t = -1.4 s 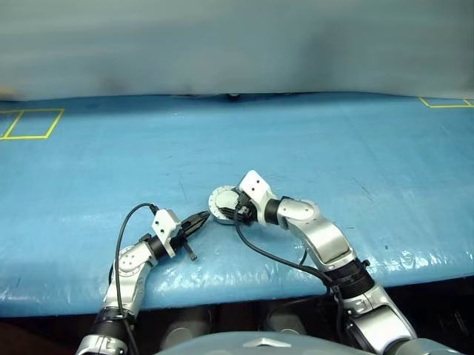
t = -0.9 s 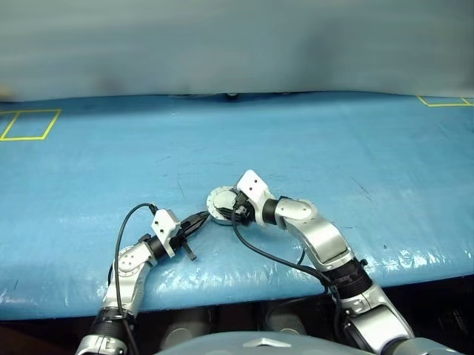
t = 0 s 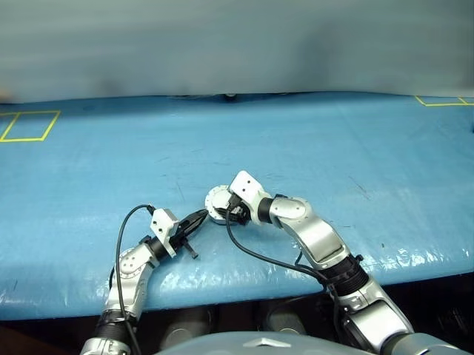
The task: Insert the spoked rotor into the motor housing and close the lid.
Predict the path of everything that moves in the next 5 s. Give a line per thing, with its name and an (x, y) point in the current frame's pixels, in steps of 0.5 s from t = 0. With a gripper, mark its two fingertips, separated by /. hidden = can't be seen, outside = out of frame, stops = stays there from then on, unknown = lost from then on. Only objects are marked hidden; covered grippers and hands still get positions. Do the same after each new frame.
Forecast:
round silver motor housing with lid: (224, 205) (225, 205) (227, 206) (230, 207) (229, 206) (230, 206) (230, 206) (233, 192) (224, 178) (209, 187) (206, 188)
left gripper: (207, 209)/(208, 212) (210, 207)/(211, 209) (212, 206)/(213, 208) (211, 207)/(213, 210) (212, 209)/(214, 212) (212, 209)/(214, 212) (211, 209)/(213, 211) (199, 200)/(201, 201) (202, 196)/(211, 192) (206, 195)/(213, 184) (203, 191)/(207, 175)
right gripper: (214, 209)/(217, 209) (215, 209)/(218, 209) (219, 208)/(225, 206) (230, 204)/(251, 193) (233, 208)/(241, 209) (236, 207)/(239, 214) (236, 206)/(238, 215) (241, 186)/(243, 198) (234, 173)/(237, 187) (220, 181)/(223, 194) (217, 182)/(220, 195)

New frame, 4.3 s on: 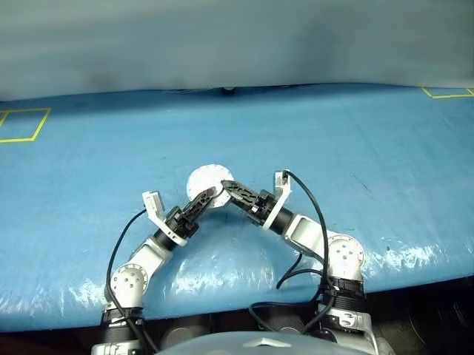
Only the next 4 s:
round silver motor housing with lid: (210, 186) (207, 187) (206, 188) (201, 188) (171, 178) (153, 172) stops
left gripper: (207, 197)/(216, 187) (204, 193)/(210, 179) (203, 190)/(207, 176) (198, 189)/(200, 177) (168, 176)/(168, 165) (141, 165)/(148, 155) (124, 161)/(145, 152) (167, 170)/(191, 178) (203, 180)/(224, 200)
right gripper: (221, 181)/(224, 194) (218, 182)/(221, 194) (217, 181)/(221, 195) (224, 170)/(229, 185) (240, 162)/(244, 174) (248, 161)/(256, 170) (250, 162)/(266, 168) (262, 179)/(284, 172) (268, 194)/(293, 180)

